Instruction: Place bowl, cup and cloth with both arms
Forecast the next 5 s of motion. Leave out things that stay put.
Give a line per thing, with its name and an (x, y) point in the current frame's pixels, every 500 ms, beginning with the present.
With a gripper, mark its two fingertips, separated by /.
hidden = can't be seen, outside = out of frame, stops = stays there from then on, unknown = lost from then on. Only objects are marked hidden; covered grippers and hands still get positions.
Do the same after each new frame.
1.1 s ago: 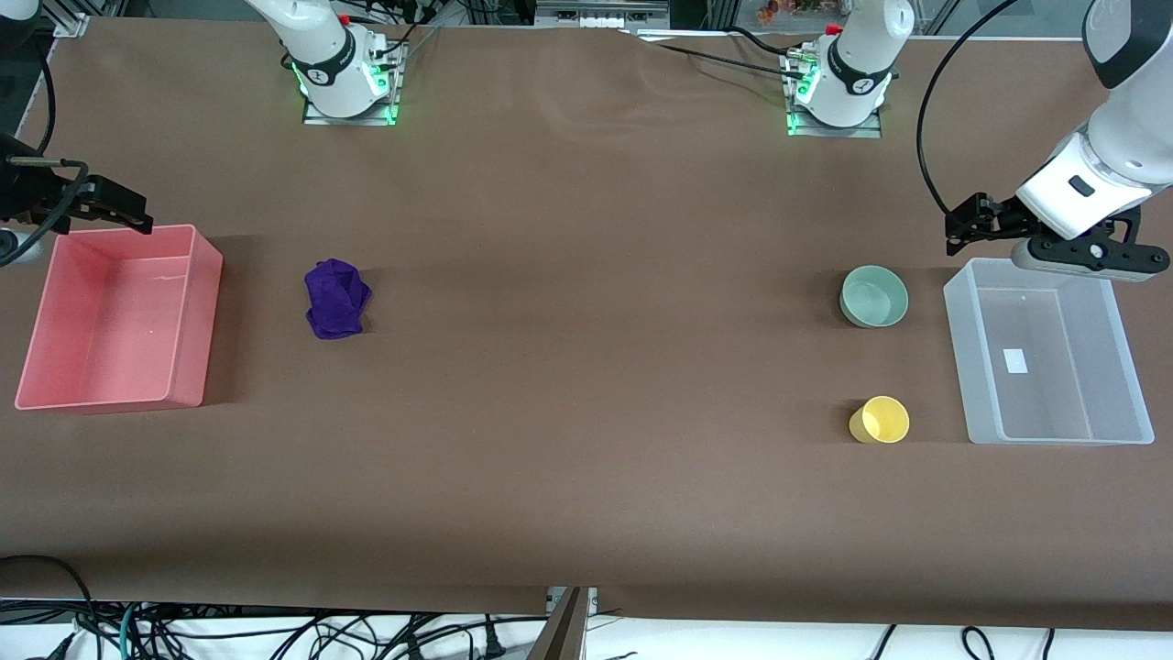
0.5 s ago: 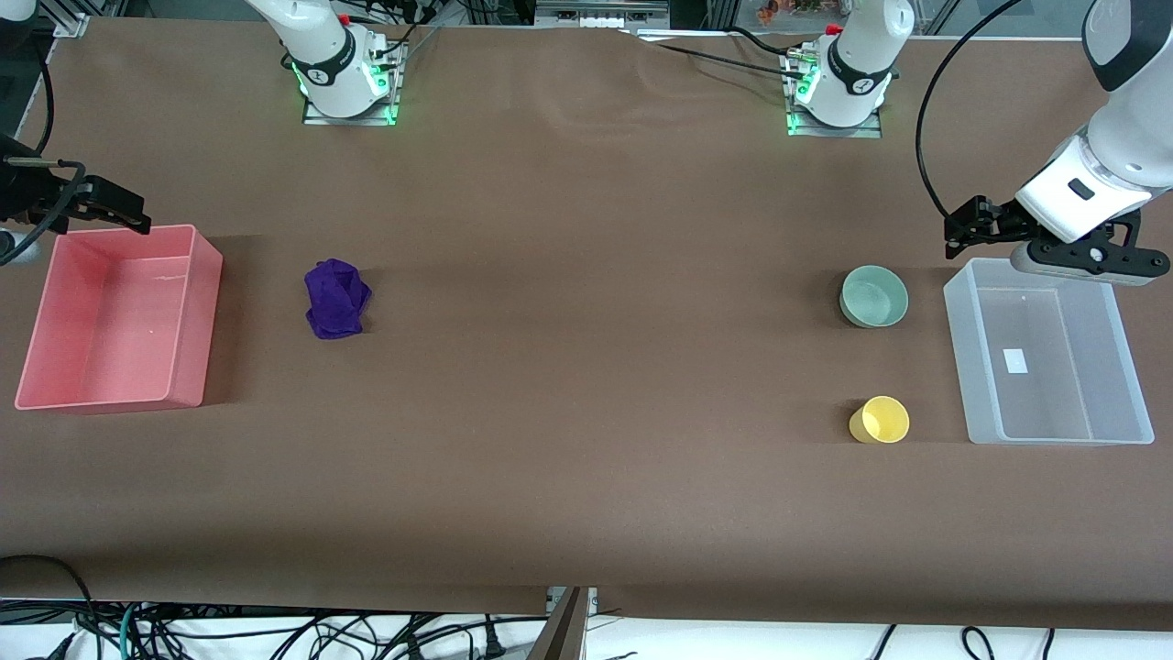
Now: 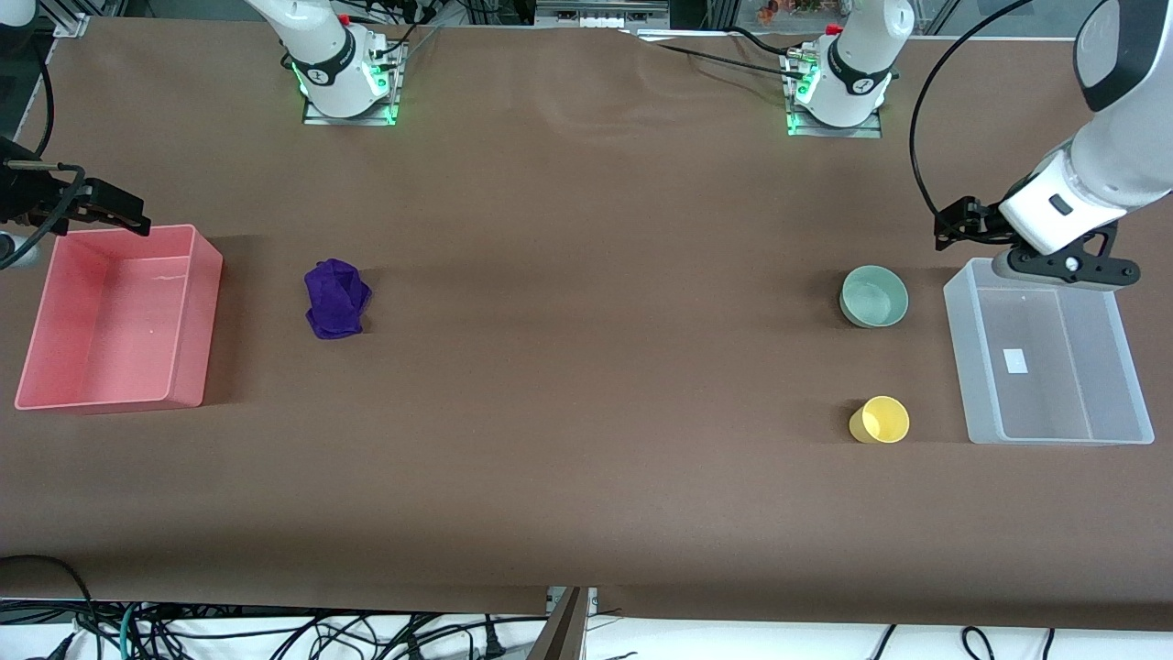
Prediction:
purple cloth: (335, 299) (335, 299) (335, 299) (335, 299) (335, 299) (335, 299) (337, 299) (318, 297) (170, 257) (106, 269) (132, 287)
green bowl: (874, 295) (874, 295) (874, 295) (874, 295) (874, 295) (864, 293) (913, 283) (1035, 284) (1022, 328) (1021, 340) (1021, 341)
robot's left gripper: (940, 244)/(1008, 253) (914, 260)/(975, 269) (874, 297)/(926, 311) (877, 304)/(921, 329) (869, 305)/(899, 325) (884, 315)/(886, 317) (942, 305)/(944, 307) (1067, 310)/(1069, 312) (1047, 352)/(1049, 353) (1049, 351)/(1072, 371) (992, 356)/(1046, 386)
robot's right gripper: (68, 228)/(144, 228) (82, 237)/(155, 237) (145, 261)/(209, 259) (241, 290)/(292, 289) (286, 291)/(332, 289) (306, 296)/(350, 295) (329, 297)/(344, 297) (306, 293)/(310, 293) (150, 253)/(154, 252) (84, 264)/(89, 262) (115, 283)/(119, 282)

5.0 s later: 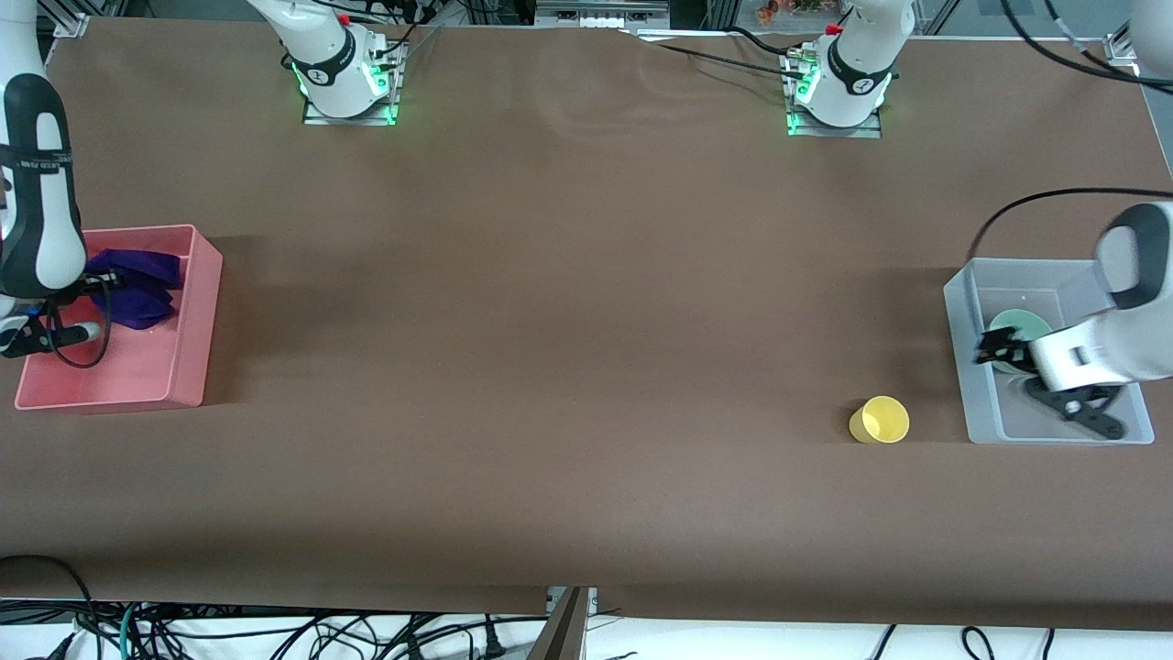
yellow cup: (880, 420) (880, 420) (884, 416) (928, 386) (1020, 332) stops
robot's left gripper: (982, 358)/(1036, 387) (878, 407)/(925, 419) (886, 421)/(895, 423) (937, 395)/(939, 395) (1061, 338)/(1063, 338) (1039, 335)/(1041, 336) (1038, 334)/(1047, 338) (1039, 313)/(1088, 339) (1022, 276)/(1091, 299) (985, 272)/(1056, 278) (977, 250)/(1047, 254)
robot's right gripper: (116, 283)/(120, 282) (131, 284)/(135, 283) (154, 293)/(157, 292) (117, 299)/(150, 292) (74, 299)/(129, 285) (127, 297)/(190, 285) (78, 261)/(155, 245) (49, 240)/(132, 231) (64, 230)/(143, 226) stops

